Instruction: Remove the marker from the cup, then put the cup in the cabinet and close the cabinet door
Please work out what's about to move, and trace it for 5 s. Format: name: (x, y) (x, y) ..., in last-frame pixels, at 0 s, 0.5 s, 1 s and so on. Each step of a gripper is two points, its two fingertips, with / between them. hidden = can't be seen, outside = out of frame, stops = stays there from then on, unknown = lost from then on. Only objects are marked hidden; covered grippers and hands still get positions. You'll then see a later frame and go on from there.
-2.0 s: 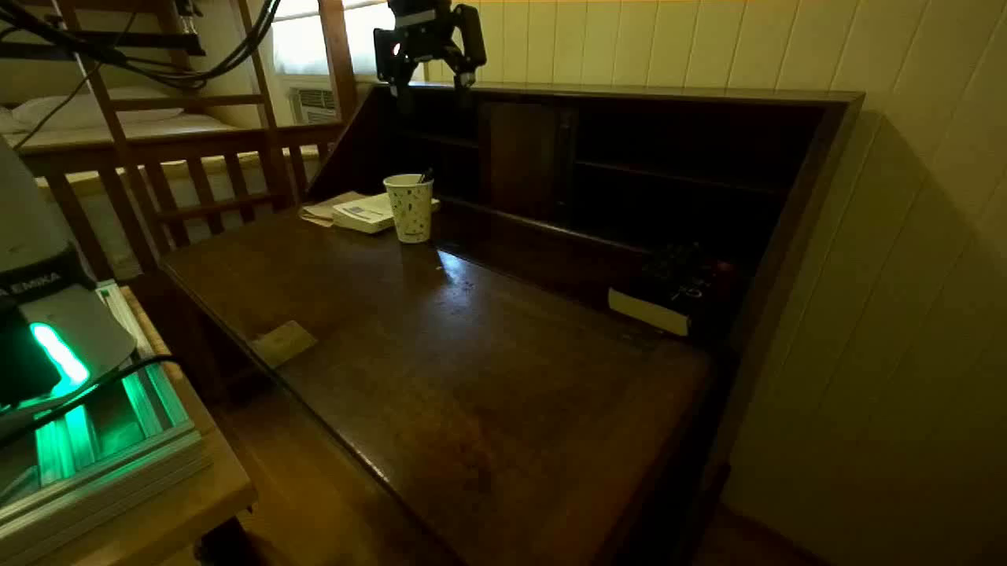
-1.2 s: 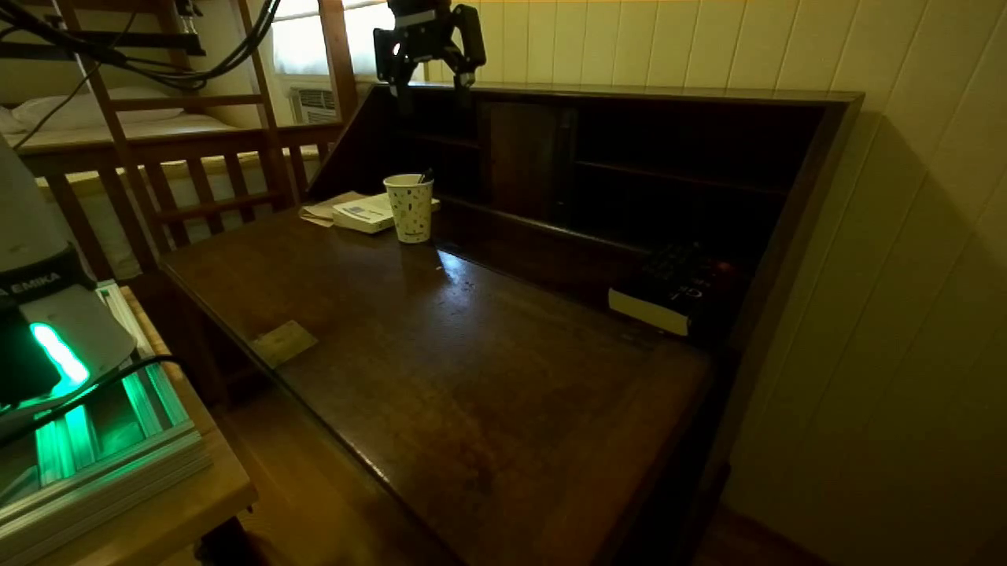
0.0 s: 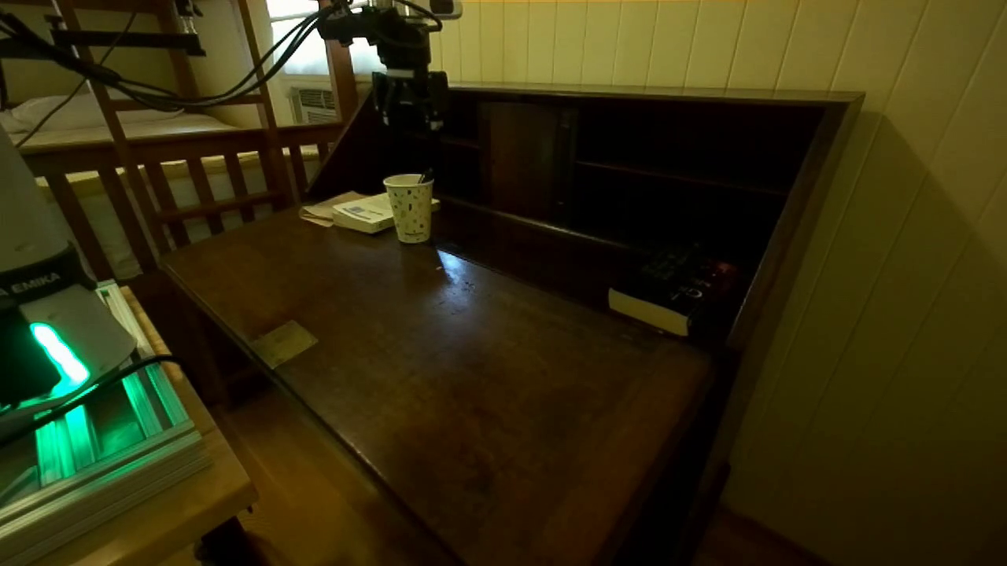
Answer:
grey marker with black cap: (417, 203) (417, 203) (417, 203) (417, 203) (417, 203) (417, 203) (417, 203) (417, 203) (418, 199) (420, 194) (423, 179)
gripper: (435, 145)/(400, 141) (436, 153)/(406, 148) (434, 157)/(407, 150) (441, 163)/(419, 153) (440, 173)/(422, 164) (440, 175)/(428, 168) (438, 178)/(426, 171) (434, 179)/(429, 176) (435, 178)/(430, 175) (439, 172)/(435, 169) (443, 155)/(439, 152)

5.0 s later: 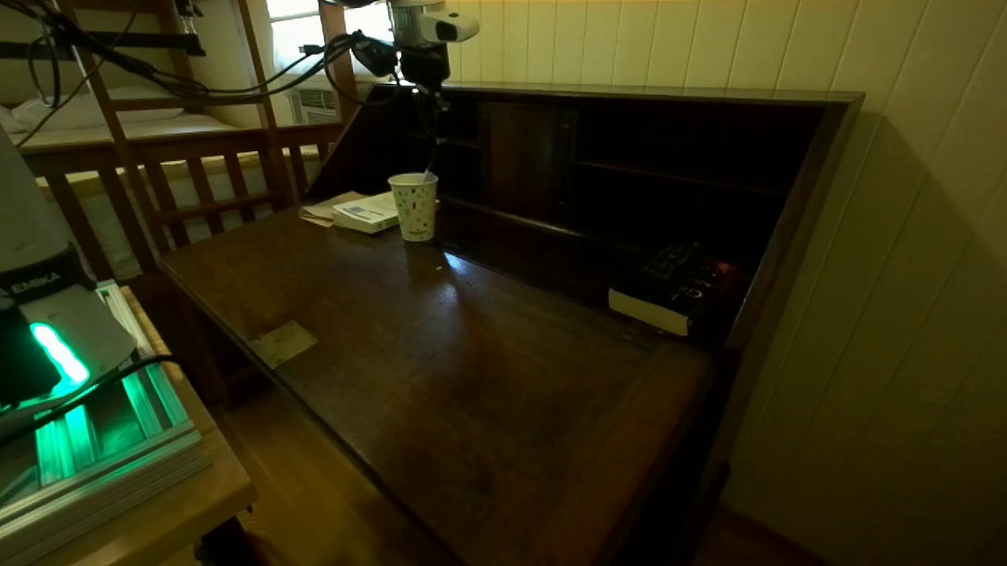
grey marker with black cap: (423, 179) (428, 154) (434, 132) (458, 147) (476, 186) (494, 214) (503, 228) (511, 238) (518, 249) stops
gripper: (443, 155)/(439, 152) (448, 128)/(444, 124) (457, 108)/(454, 103) (480, 117)/(478, 111) (498, 163)/(496, 157) (513, 195)/(510, 189) (525, 209)/(518, 196) (533, 202)/(519, 177) (520, 154)/(501, 137) (500, 133)/(478, 127) (491, 124)/(468, 124)

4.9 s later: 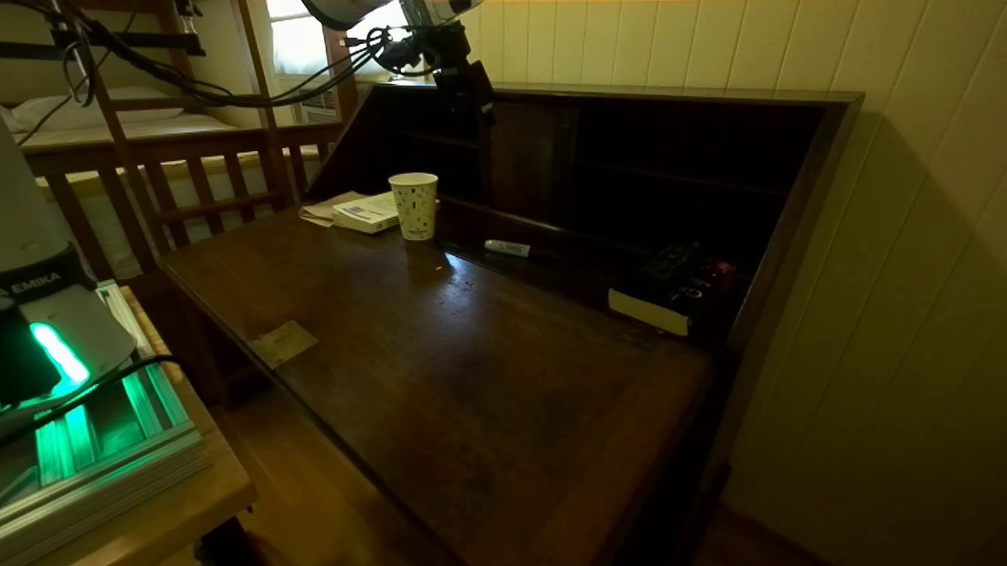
gripper: (491, 125)/(468, 124) (489, 129)/(467, 131) (501, 120)/(479, 127) (493, 123)/(475, 130) (497, 124)/(479, 131) (502, 125)/(485, 133) (506, 129)/(488, 136) (508, 131)/(491, 138) (510, 130)/(493, 139) (505, 129)/(488, 140) (495, 130)/(479, 144)

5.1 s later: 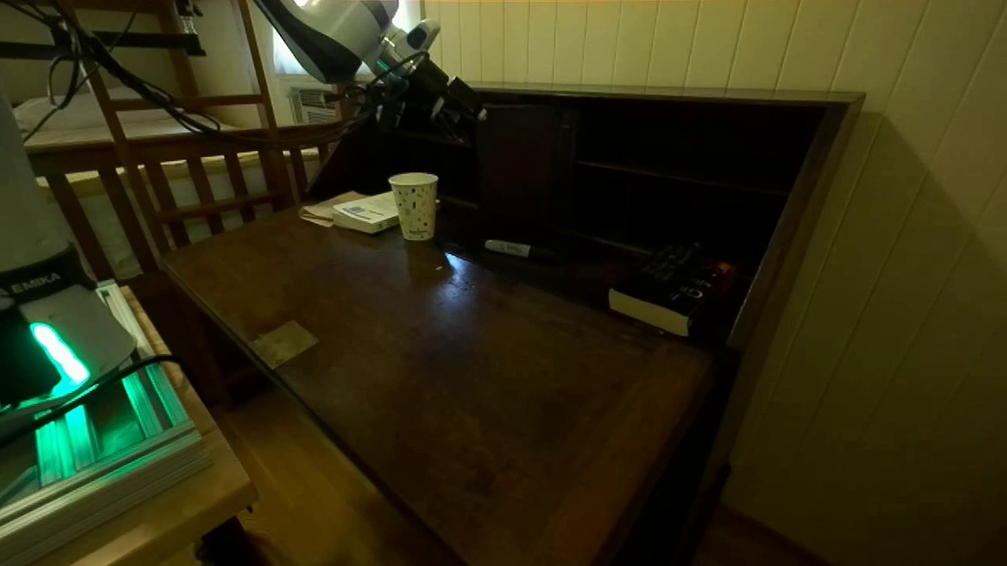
gripper: (494, 130)/(479, 145) (509, 118)/(498, 138) (514, 108)/(504, 131) (514, 88)/(506, 114) (503, 54)/(494, 75) (469, 99)/(456, 96) (419, 163)/(407, 149) (424, 140)/(411, 127) (426, 145)/(414, 133) (426, 164)/(416, 152) (424, 182)/(415, 170)

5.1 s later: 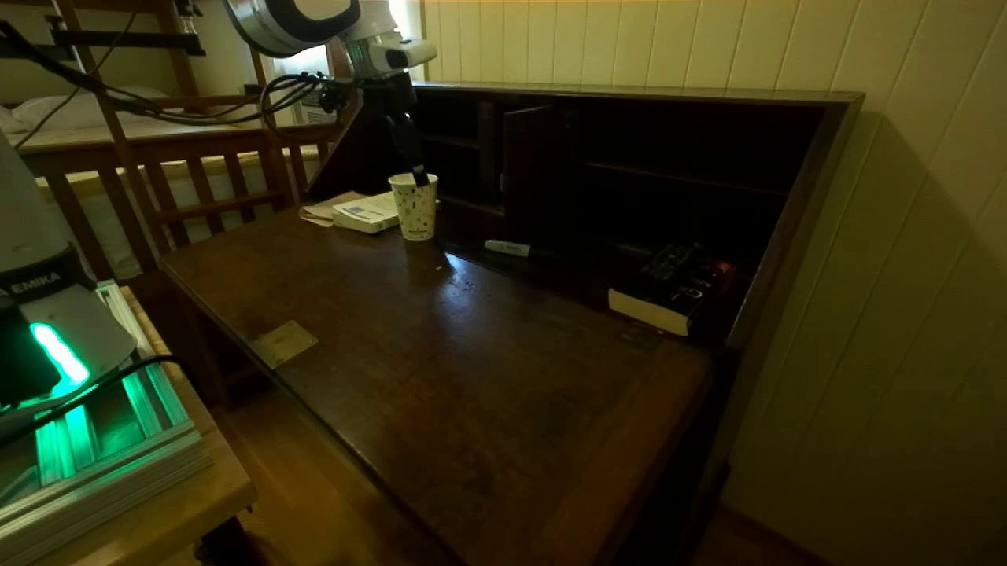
speckled paper cup: (415, 206) (429, 204) (442, 202) (463, 195) (485, 189) (503, 186) (514, 184) hidden hidden hidden hidden
gripper: (425, 184)/(415, 172) (428, 200)/(422, 191) (447, 193)/(446, 192) (471, 185)/(471, 184) (492, 181)/(492, 180) (511, 176)/(511, 175) (524, 175)/(524, 174) (529, 171)/(529, 170) (531, 171)/(531, 170) (534, 172)/(533, 164) (531, 172)/(529, 154)

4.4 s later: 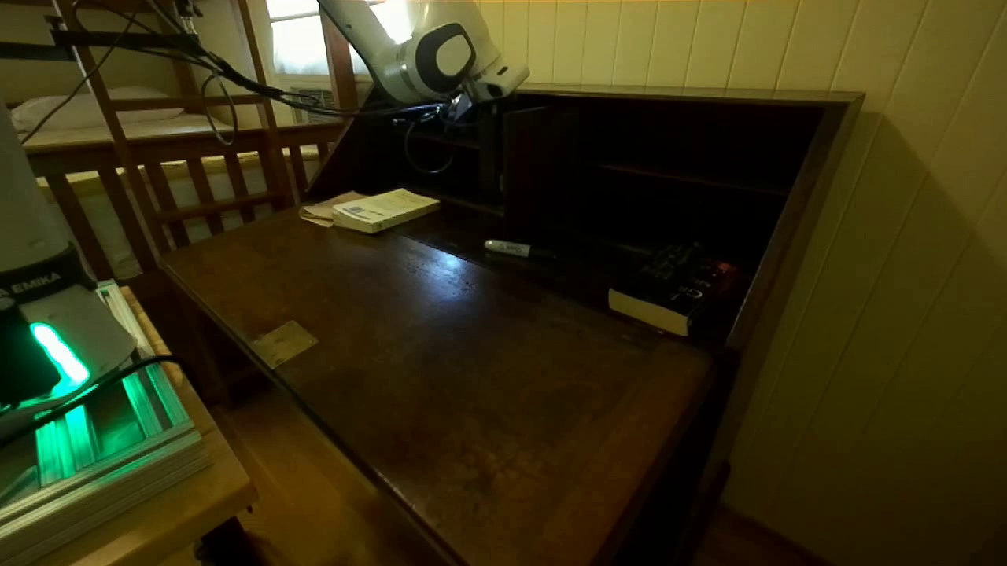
gripper: (533, 172)/(533, 167) (533, 171)/(531, 154) (530, 171)/(528, 152) (532, 169)/(526, 149) (532, 162)/(522, 144) (525, 154)/(512, 139) (502, 151)/(486, 139) (486, 148)/(470, 140) (478, 140)/(462, 136) (476, 127)/(462, 124) (482, 114)/(465, 110)

